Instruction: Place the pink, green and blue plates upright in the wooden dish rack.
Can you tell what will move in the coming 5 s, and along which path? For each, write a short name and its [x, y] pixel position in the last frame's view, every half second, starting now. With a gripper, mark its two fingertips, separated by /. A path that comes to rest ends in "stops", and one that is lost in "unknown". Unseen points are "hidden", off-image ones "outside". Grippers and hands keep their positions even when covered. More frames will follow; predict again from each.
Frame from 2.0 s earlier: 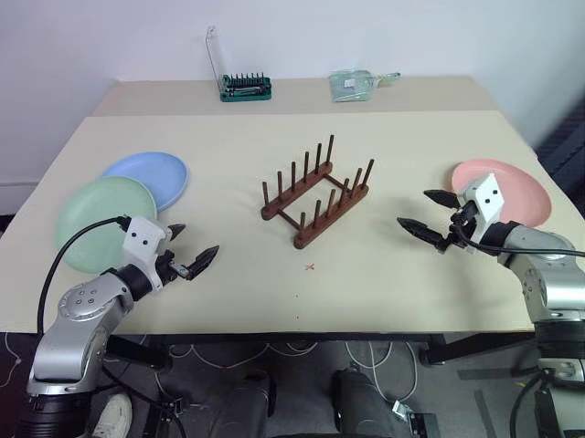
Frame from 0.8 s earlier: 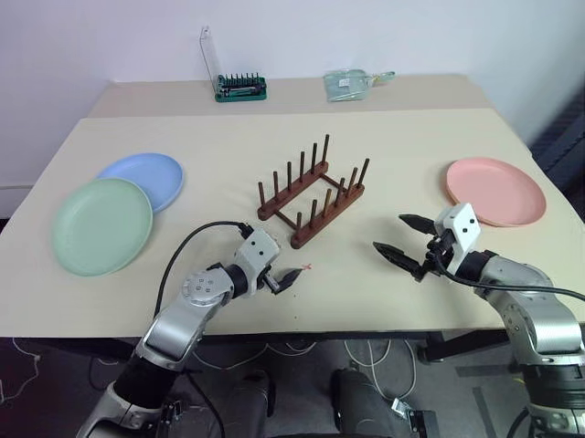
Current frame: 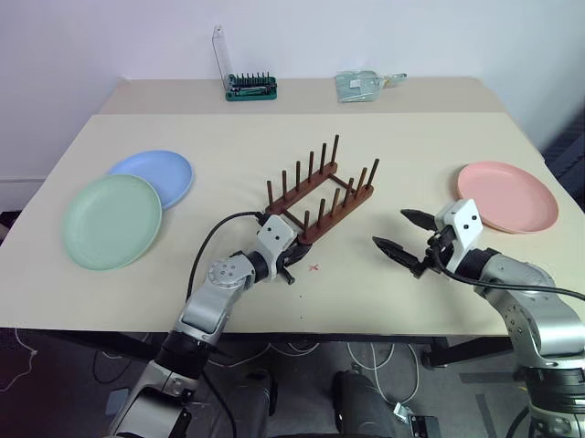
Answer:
wooden dish rack: [320, 195] [340, 224] [346, 227] [346, 227] [346, 227] [340, 204] [335, 201] stops
pink plate: [501, 193] [501, 193] [501, 193] [501, 193] [501, 193] [501, 193] [501, 193] [501, 193] [473, 146] [438, 86] [414, 111]
left gripper: [298, 234]/[313, 244] [302, 256]/[308, 269] [298, 245]/[305, 273] [303, 251]/[309, 274] [313, 267]/[314, 272] [303, 237]/[306, 240] [294, 242]/[296, 245] [270, 266]/[271, 269] [277, 262]/[278, 266] stops
right gripper: [400, 210]/[372, 237] [406, 226]/[380, 254] [420, 240]/[394, 266] [408, 246]/[392, 263] [390, 255]/[388, 258] [381, 233]/[378, 235] [393, 228]/[390, 232] [460, 215]/[449, 224] [459, 159]/[447, 171] [441, 104]/[426, 112] [423, 117]/[413, 121]

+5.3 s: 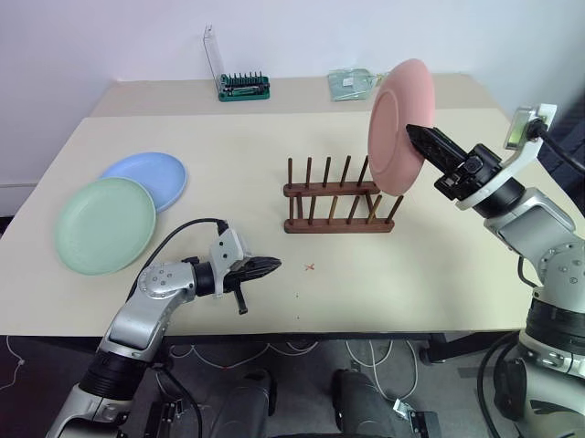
pink plate: [400, 127] [397, 152] [391, 167] stops
green plate: [106, 225] [106, 225] [102, 226] [96, 228] [96, 228] [120, 186] [149, 133] [208, 109] [286, 104] [297, 93] [309, 79]
blue plate: [142, 184] [142, 184] [137, 185] [129, 186] stops
left gripper: [280, 260]/[282, 264] [276, 258]/[277, 262] [212, 218]/[231, 220] [65, 178]/[95, 152] [69, 245]/[76, 225] [79, 207]/[82, 192] [90, 144]/[94, 133] [144, 105]/[148, 97] [226, 82]/[229, 77] [97, 36]/[125, 19] [168, 164]/[195, 170]
right gripper: [413, 125]/[406, 127] [447, 101]/[424, 102] [413, 101]/[381, 124] [307, 152]/[287, 202] [302, 154]/[282, 203] [300, 150]/[282, 201] [300, 145]/[282, 198] [291, 143]/[278, 190] [276, 142]/[271, 180] [285, 135]/[284, 146] [306, 107]/[300, 109]

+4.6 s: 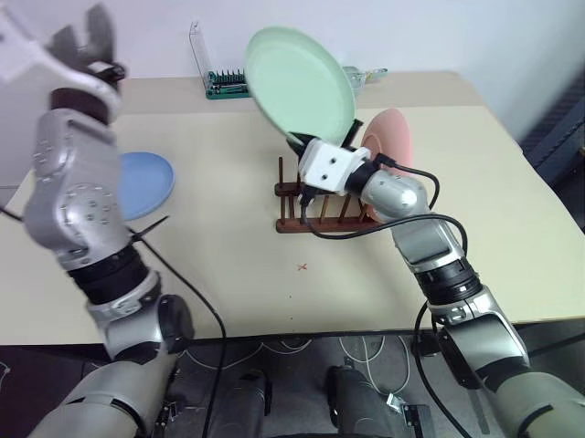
green plate: [300, 90] [311, 77] [336, 123] [336, 159] [335, 166] stops
blue plate: [129, 186] [129, 186] [124, 187] [122, 187] [122, 187] [122, 187] [122, 187] [150, 105] [232, 67] [259, 50] [249, 47]
left gripper: [66, 26]/[99, 5] [194, 199]/[218, 211] [234, 218]/[253, 235] [244, 224]/[262, 243] [244, 222]/[263, 240] [119, 187]/[140, 175] [98, 204]/[107, 189] [98, 124]/[103, 116] [167, 70]/[171, 65] [187, 42]/[192, 37] [145, 21]/[174, 7]
right gripper: [289, 132]/[286, 139] [311, 100]/[303, 102] [336, 123]/[329, 124] [339, 126]/[326, 126] [354, 88]/[316, 103] [304, 84]/[267, 132] [287, 95]/[254, 150] [283, 108]/[256, 163] [261, 112]/[249, 167] [251, 116]/[250, 145] [246, 119]/[248, 131]

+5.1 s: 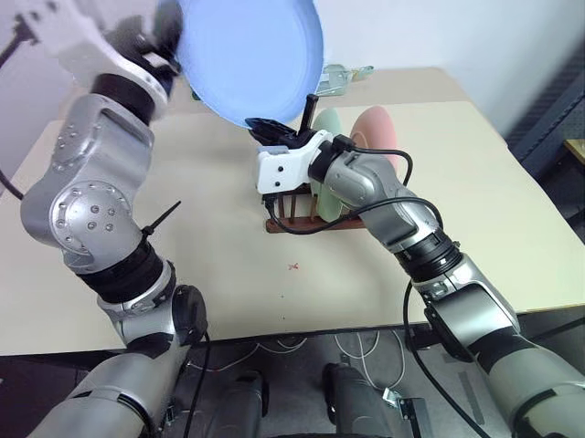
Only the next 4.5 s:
blue plate: [248, 47] [253, 42] [256, 103] [276, 146] [282, 167] [288, 168] stops
left gripper: [135, 16]/[171, 1] [57, 144]/[99, 137] [180, 212]/[205, 223] [212, 230]/[233, 246] [225, 234]/[245, 251] [232, 234]/[252, 251] [215, 230]/[235, 244] [189, 234]/[211, 247] [184, 239]/[207, 252] [184, 236]/[207, 248]
right gripper: [245, 120]/[248, 129] [239, 78]/[229, 86] [251, 109]/[243, 111] [274, 129]/[265, 130] [286, 117]/[263, 128] [372, 126]/[338, 162] [452, 194]/[423, 219] [438, 207]/[412, 228] [430, 211]/[406, 231] [418, 203]/[394, 224]

